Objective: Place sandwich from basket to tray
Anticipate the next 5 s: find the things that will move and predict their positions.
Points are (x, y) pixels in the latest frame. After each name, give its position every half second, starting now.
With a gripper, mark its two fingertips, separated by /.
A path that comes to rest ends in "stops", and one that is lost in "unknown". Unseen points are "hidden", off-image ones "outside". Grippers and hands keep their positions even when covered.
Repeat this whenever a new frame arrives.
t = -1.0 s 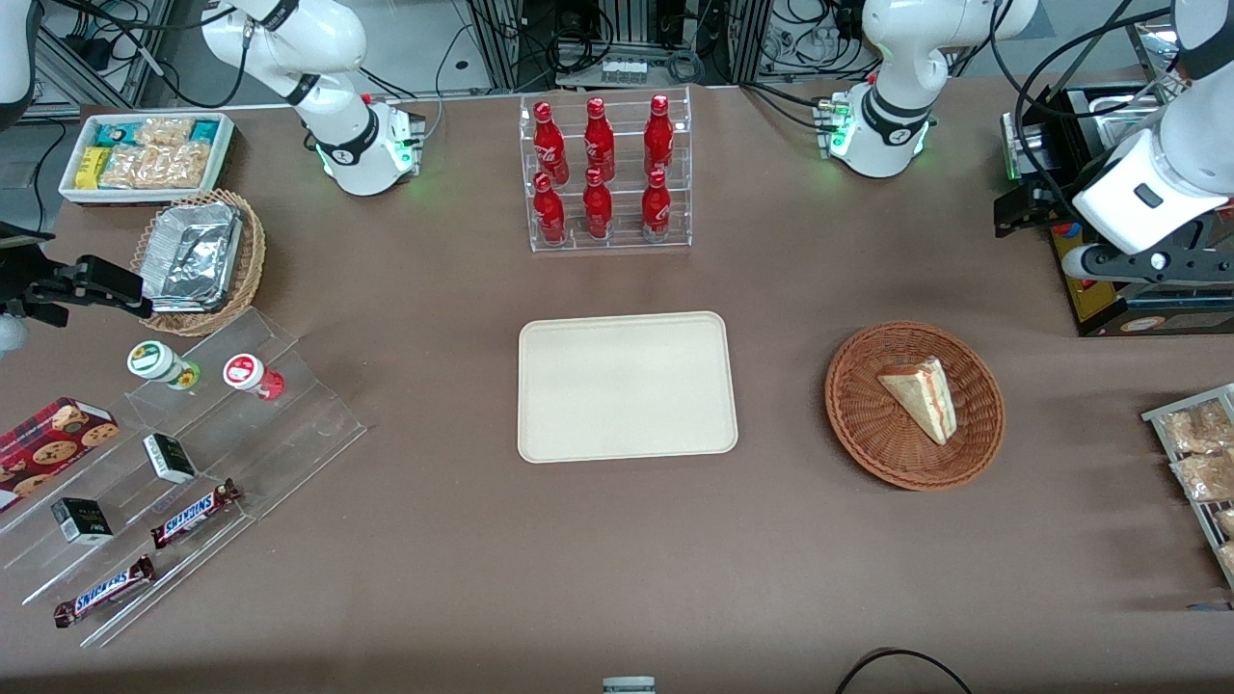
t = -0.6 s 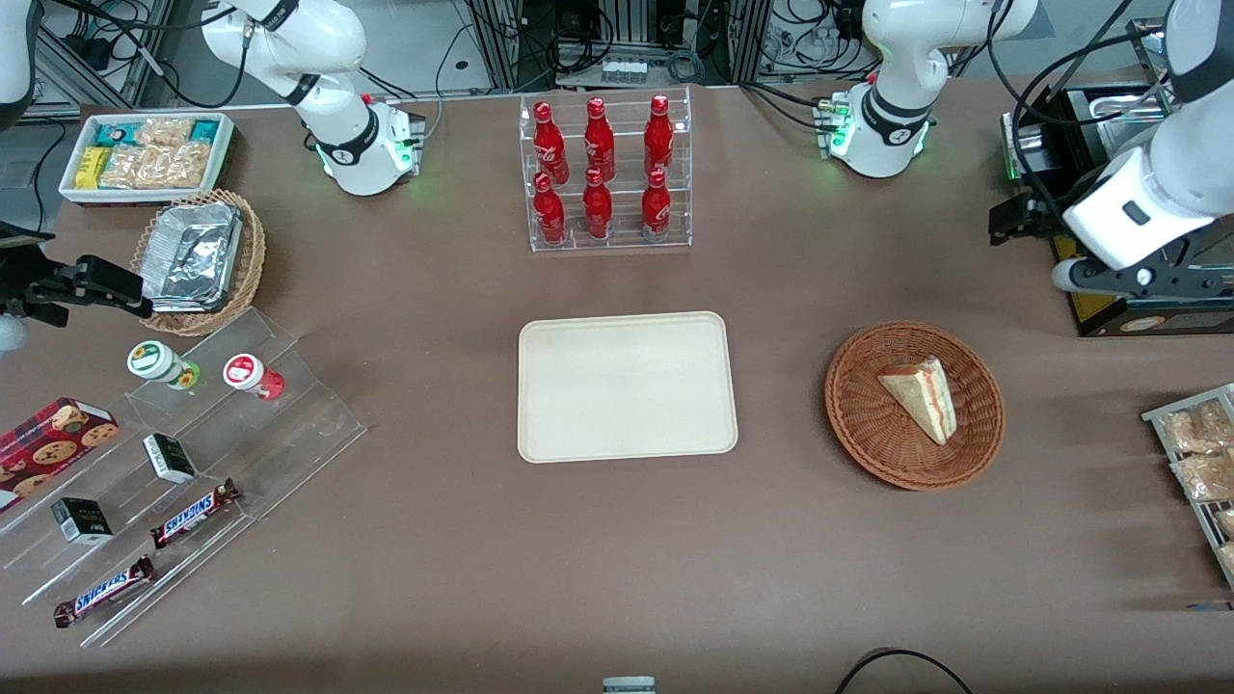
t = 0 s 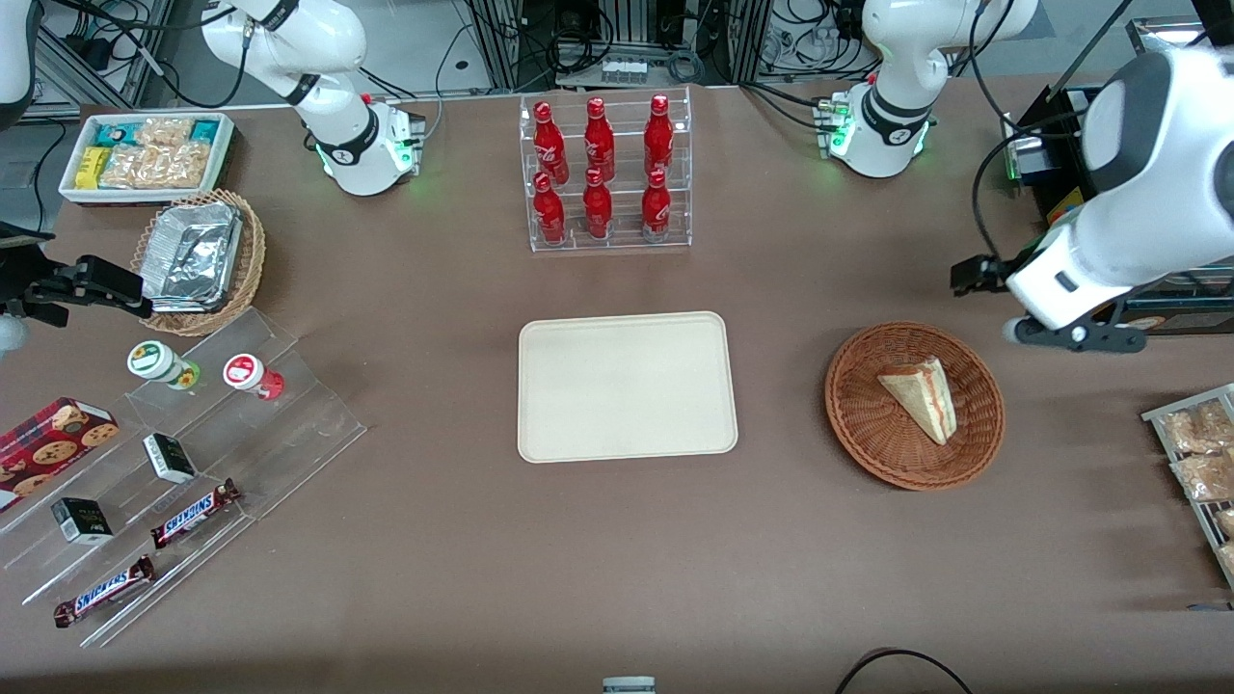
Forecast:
triangular sandwich: (922, 397) (922, 397) (922, 397) (922, 397) (922, 397) (922, 397) (920, 395) (893, 381) (809, 372) (731, 369) (679, 370)
gripper: (959, 291)/(1029, 296) (929, 329)/(992, 333) (917, 358)/(971, 347) (914, 382)/(960, 358) (913, 394)/(956, 367) (907, 398)/(947, 371) (914, 390)/(931, 378) (896, 365)/(904, 361) (806, 346)/(815, 344) (713, 341)/(721, 341) (646, 340)/(654, 340)

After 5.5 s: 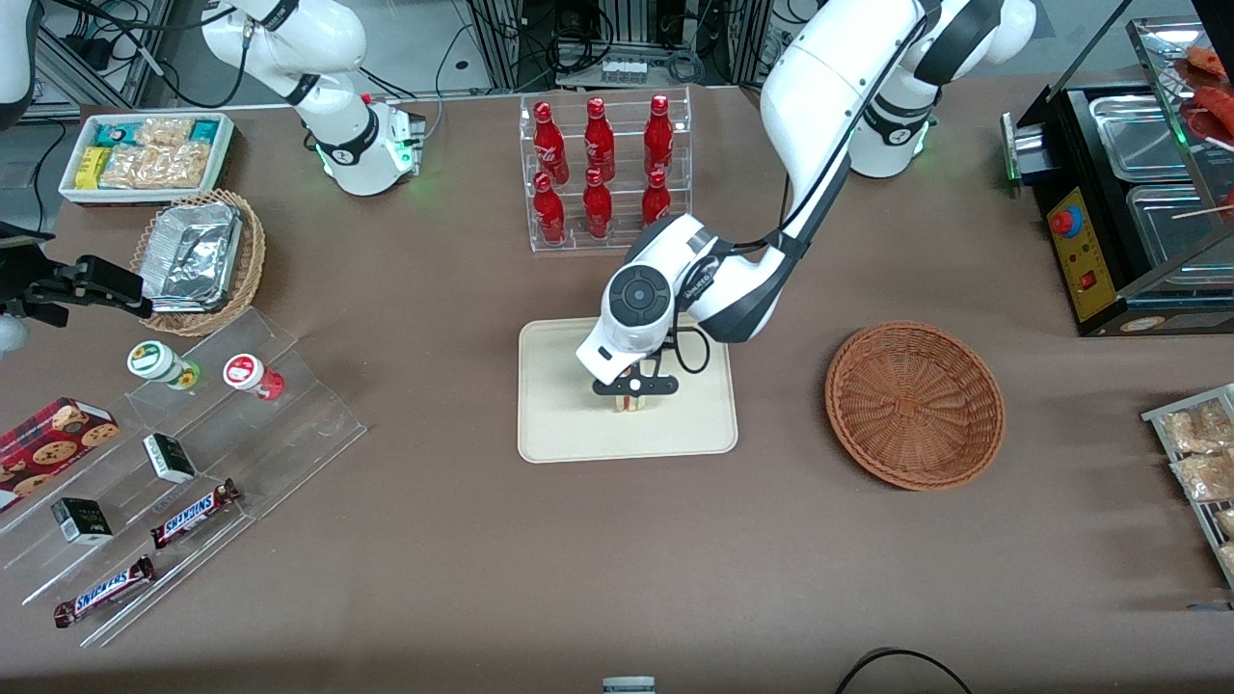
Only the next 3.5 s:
gripper: (627, 352)/(635, 351) (628, 362)/(636, 361) (625, 367)/(634, 366) (611, 370)/(647, 367) (621, 356)/(679, 357) (726, 355)/(791, 359) (836, 331)/(903, 339) (908, 297)/(979, 301)

